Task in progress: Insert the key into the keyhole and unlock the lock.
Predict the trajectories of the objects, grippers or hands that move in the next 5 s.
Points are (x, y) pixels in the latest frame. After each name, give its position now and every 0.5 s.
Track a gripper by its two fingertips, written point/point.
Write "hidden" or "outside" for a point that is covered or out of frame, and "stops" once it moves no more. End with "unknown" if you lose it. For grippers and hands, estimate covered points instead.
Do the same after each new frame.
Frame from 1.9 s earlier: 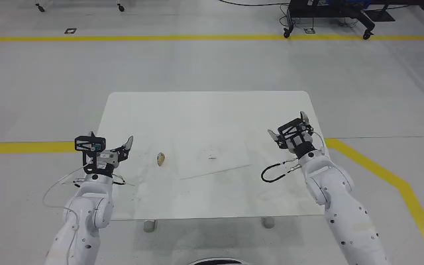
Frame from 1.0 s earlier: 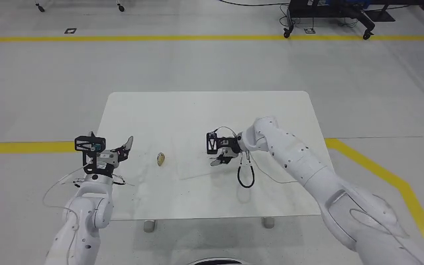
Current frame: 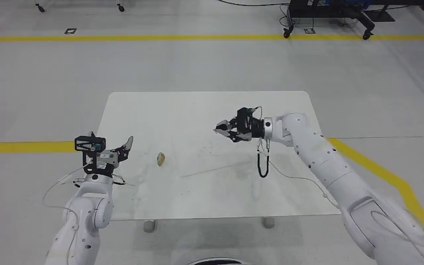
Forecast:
small silver key: (215, 131) (217, 130) (219, 129) (210, 129) (206, 130) (196, 138) (191, 141) (189, 143) (188, 144) (188, 144) (187, 149)
robot's left gripper: (92, 134)/(136, 139) (93, 133)/(136, 138) (150, 143)/(170, 160) (168, 144)/(177, 164) (167, 144)/(177, 165) (171, 141)/(182, 159) (181, 144)/(186, 155) (185, 145)/(190, 152) (189, 148)/(190, 150) (186, 146)/(186, 146) (183, 145)/(183, 145)
robot's right gripper: (214, 131)/(214, 130) (233, 127)/(233, 127) (221, 125)/(221, 125) (210, 124)/(210, 124) (210, 124)/(210, 124) (197, 134)/(197, 134) (193, 135)/(193, 134) (190, 138)/(190, 138) (189, 142)/(189, 142) (189, 142)/(189, 142) (189, 153)/(189, 153)

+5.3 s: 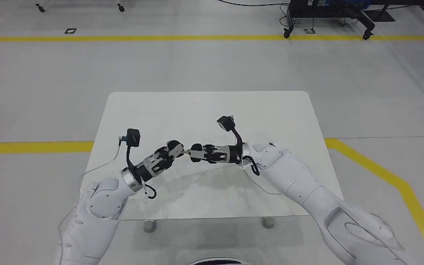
brass padlock: hidden (161, 159) (161, 159) (161, 159) (161, 159) (165, 157) (168, 154) (169, 157) (174, 157) (180, 151) (193, 130)
small silver key: (187, 152) (192, 140) (192, 140) (192, 140) (192, 140) (192, 140) (193, 139) (195, 135) (198, 135) (203, 131) (213, 127)
robot's left gripper: (184, 146)/(184, 146) (154, 143)/(169, 159) (144, 152)/(170, 169) (159, 153)/(170, 160) (162, 157)/(163, 157) (163, 148)/(163, 148) (166, 146)/(167, 146) (176, 159)/(177, 159) (184, 154)/(184, 154) (185, 150)/(185, 149) (193, 122)/(193, 122)
robot's right gripper: (189, 154)/(188, 154) (196, 143)/(196, 142) (196, 143)/(196, 142) (196, 143)/(196, 142) (196, 143)/(196, 142) (196, 143)/(196, 142) (196, 143)/(196, 142) (201, 134)/(201, 134) (206, 136)/(206, 136) (205, 136)/(205, 136) (214, 131)/(214, 131)

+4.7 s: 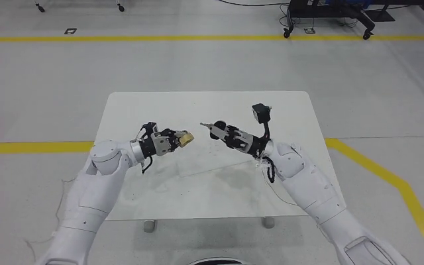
brass padlock: (185, 138) (198, 125) (200, 126) (201, 127) (203, 128) stops
small silver key: (206, 125) (217, 128) (222, 127) (217, 133) (212, 138) stops
robot's left gripper: (189, 134)/(189, 134) (200, 120)/(200, 120) (203, 121)/(202, 120) (203, 122)/(203, 122) stops
robot's right gripper: (210, 129)/(210, 128) (220, 131)/(220, 131) (225, 131)/(225, 131) (215, 140)/(215, 140) (213, 144)/(213, 144) (214, 142)/(214, 142) (215, 140)/(215, 140) (213, 142)/(213, 142) (216, 146)/(216, 146) (216, 142)/(216, 142) (215, 142)/(215, 142)

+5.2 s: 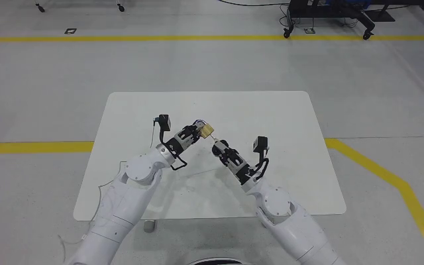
brass padlock: (205, 129) (205, 130) (206, 133) (208, 135) (208, 137) (207, 138) (208, 137) (208, 139) (209, 139) (211, 141) (212, 143)
small silver key: (213, 138) (215, 138) (214, 141) (214, 144) (214, 146) (214, 147) (213, 147) (213, 148) (214, 150) stops
robot's left gripper: (207, 123)/(207, 123) (206, 123)/(206, 123) (209, 131)/(208, 131) (210, 132)/(210, 132) (209, 132)/(209, 132) (210, 133)/(210, 132) (210, 132)/(210, 132) (210, 133)/(210, 133) (211, 134)/(211, 134) (212, 137)/(212, 137) (214, 140)/(214, 140)
robot's right gripper: (215, 141)/(215, 142) (213, 142)/(213, 143) (212, 154)/(212, 154) (212, 151)/(212, 151) (211, 152)/(211, 152) (212, 152)/(212, 152) stops

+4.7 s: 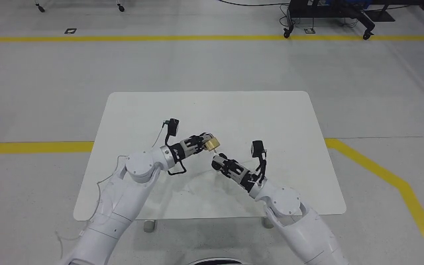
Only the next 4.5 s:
small silver key: (215, 152) (216, 151) (215, 150) (214, 148) (216, 146) (215, 146) (211, 150) (206, 155) (212, 152) (211, 151)
robot's left gripper: (213, 138)/(213, 138) (215, 141)/(215, 141) (214, 140)/(214, 139) (213, 136)/(213, 136) (213, 134)/(213, 134) (214, 132)/(214, 131) (209, 126)/(209, 126) (210, 133)/(210, 133) (203, 140)/(215, 137) (185, 119)/(193, 106)
robot's right gripper: (213, 156)/(213, 156) (213, 154)/(213, 154) (214, 150)/(214, 156) (216, 148)/(214, 156) (214, 148)/(214, 148) (219, 146)/(218, 146) (225, 144)/(225, 144) (274, 130)/(245, 144) (278, 130)/(245, 145) (278, 129)/(245, 144)

